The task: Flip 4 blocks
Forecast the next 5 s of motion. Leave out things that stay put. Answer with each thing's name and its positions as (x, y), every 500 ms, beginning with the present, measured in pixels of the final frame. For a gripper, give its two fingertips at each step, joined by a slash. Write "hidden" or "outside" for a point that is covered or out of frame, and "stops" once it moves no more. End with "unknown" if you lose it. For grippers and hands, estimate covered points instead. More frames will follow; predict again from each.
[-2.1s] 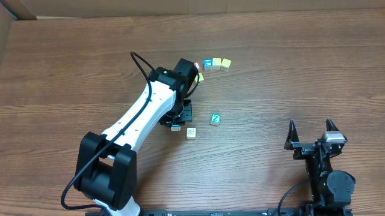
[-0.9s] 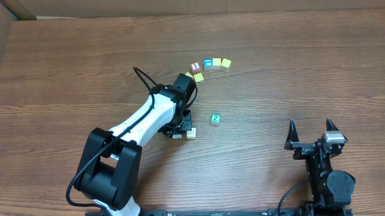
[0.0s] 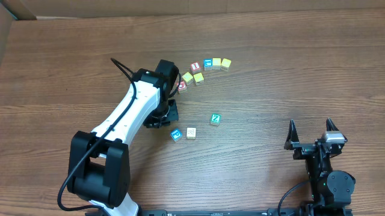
robot's left gripper: (163, 126)/(163, 126) (162, 141)/(162, 141) (168, 136)/(168, 136) (170, 135)/(171, 134) (171, 140)/(172, 140) (173, 135)/(174, 135) (174, 133)/(175, 132) (175, 131)/(175, 131) (158, 115)/(158, 115) (78, 115)/(101, 94) (71, 119)/(93, 96)

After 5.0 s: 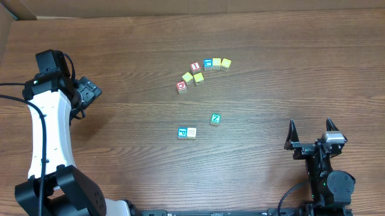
robot's right gripper: (292, 121)/(326, 120) (292, 121)/(326, 120) (278, 126)/(309, 117) (283, 116)/(314, 107) (265, 88)/(288, 95) (233, 105)/(251, 109) (219, 108)/(240, 112) (215, 110)/(231, 114) (213, 112)/(229, 116) (212, 113)/(227, 117) (207, 116)/(221, 119)

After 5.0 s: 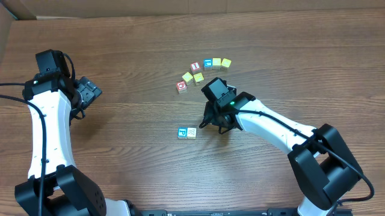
robot's right gripper: (207, 116)/(221, 119) (209, 116)/(223, 119) (211, 117)/(221, 119) (211, 119)/(219, 121) (203, 130)/(211, 132) (199, 133)/(212, 135) (203, 130)/(217, 131) (233, 126)/(234, 127) (224, 133)/(224, 133) (217, 134)/(217, 134) (217, 136)/(217, 136)

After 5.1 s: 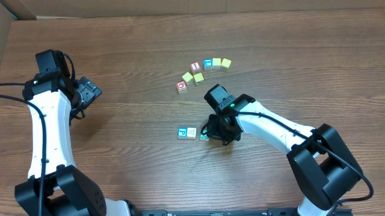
robot's right gripper: (216, 137)/(216, 137) (212, 135)/(212, 135) (210, 134)/(210, 134) (208, 134)/(208, 134) (211, 138)/(211, 138) (208, 146)/(208, 146) (205, 144)/(205, 144) (204, 142)/(204, 142) (203, 142)/(203, 142) (203, 134)/(203, 134) (212, 128)/(212, 128)

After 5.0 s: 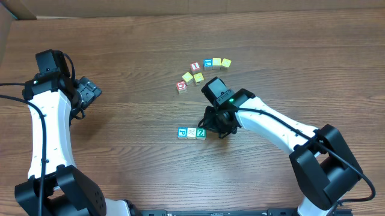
robot's right gripper: (212, 128)/(212, 128) (213, 130)/(213, 130) (209, 131)/(209, 131) (207, 131)/(207, 131) (213, 105)/(227, 106) (200, 61)/(216, 60) (174, 87)/(187, 83) (175, 83)/(188, 78) (177, 88)/(189, 84) (173, 92)/(185, 88) (170, 89)/(182, 85)

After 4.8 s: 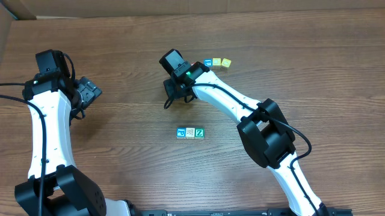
red letter block: hidden hidden hidden hidden hidden (214, 109) (228, 109) (236, 115) (231, 123) (228, 126) (228, 121)
robot's right gripper: (171, 91)/(182, 87) (171, 88)/(183, 84) (174, 91)/(182, 88) (178, 93)/(184, 91) (186, 96)/(193, 94) (202, 111)/(209, 110) (232, 106)/(239, 105) (235, 119)/(242, 118) (225, 125)/(232, 124) (224, 128)/(232, 128) (222, 128)/(234, 127)

